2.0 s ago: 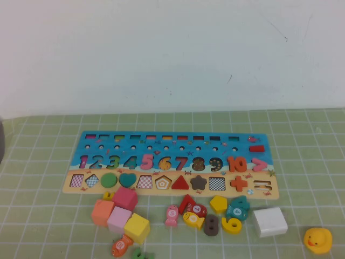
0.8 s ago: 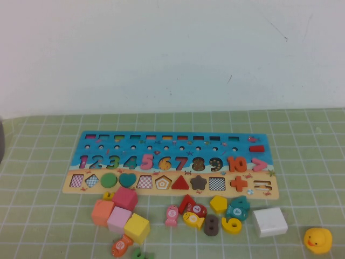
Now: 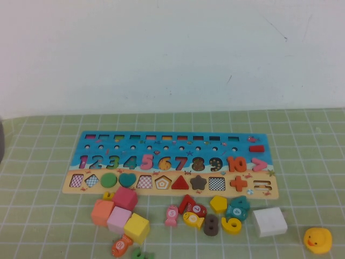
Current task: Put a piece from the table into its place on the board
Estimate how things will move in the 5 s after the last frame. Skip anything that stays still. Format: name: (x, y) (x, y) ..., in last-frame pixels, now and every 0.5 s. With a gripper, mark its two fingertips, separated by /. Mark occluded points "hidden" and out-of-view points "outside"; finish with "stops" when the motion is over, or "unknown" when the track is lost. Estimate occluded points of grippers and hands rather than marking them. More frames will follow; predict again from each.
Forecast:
yellow number 6: (232, 226) (232, 226) (232, 226) (232, 226) (232, 224) (232, 221) (231, 221) hidden (167, 169) (163, 168) (164, 163)
teal fish piece: (237, 213) (237, 213) (237, 213) (237, 213) (237, 213) hidden hidden hidden (238, 204) stops
teal number 4: (240, 203) (240, 203) (240, 203) hidden hidden hidden hidden hidden (252, 202) stops
robot's right gripper: outside outside (287, 200)/(287, 200) (244, 235)/(245, 213) (234, 242)/(236, 221) (238, 236)/(242, 215) (235, 233)/(238, 219) (226, 222)/(236, 213) (176, 177)/(188, 171) (149, 170)/(161, 169) (156, 164)/(168, 164)

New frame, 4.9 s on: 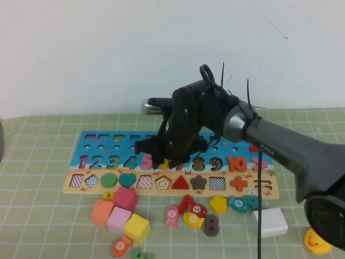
robot's right gripper: (155, 165)/(167, 165) (157, 161)/(169, 161) (158, 163)/(170, 163) (155, 164)/(167, 164) (154, 165)/(169, 165) (157, 148)/(163, 149) (148, 145)/(148, 145) (148, 148)/(148, 148) (151, 155)/(151, 155) (154, 156)/(154, 156) (157, 154)/(157, 154)

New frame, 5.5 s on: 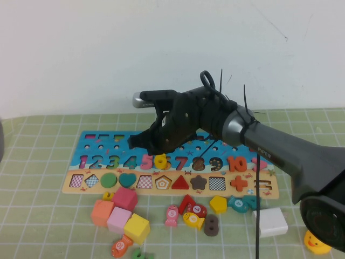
robot's right gripper: (151, 150)/(151, 150) (155, 156)/(155, 156) (157, 150)/(157, 150) (151, 153)/(151, 153) (156, 154)/(156, 154) (149, 135)/(149, 135) (155, 151)/(155, 151) (157, 147)/(157, 147) (163, 118)/(163, 118) (159, 22)/(159, 22) (238, 33)/(238, 33)

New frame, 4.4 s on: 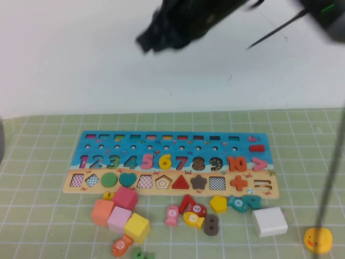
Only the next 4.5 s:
robot's right gripper: (154, 43)/(154, 43) (220, 18)/(220, 18) (310, 140)/(310, 140) (342, 213)/(342, 213) outside outside outside outside stops

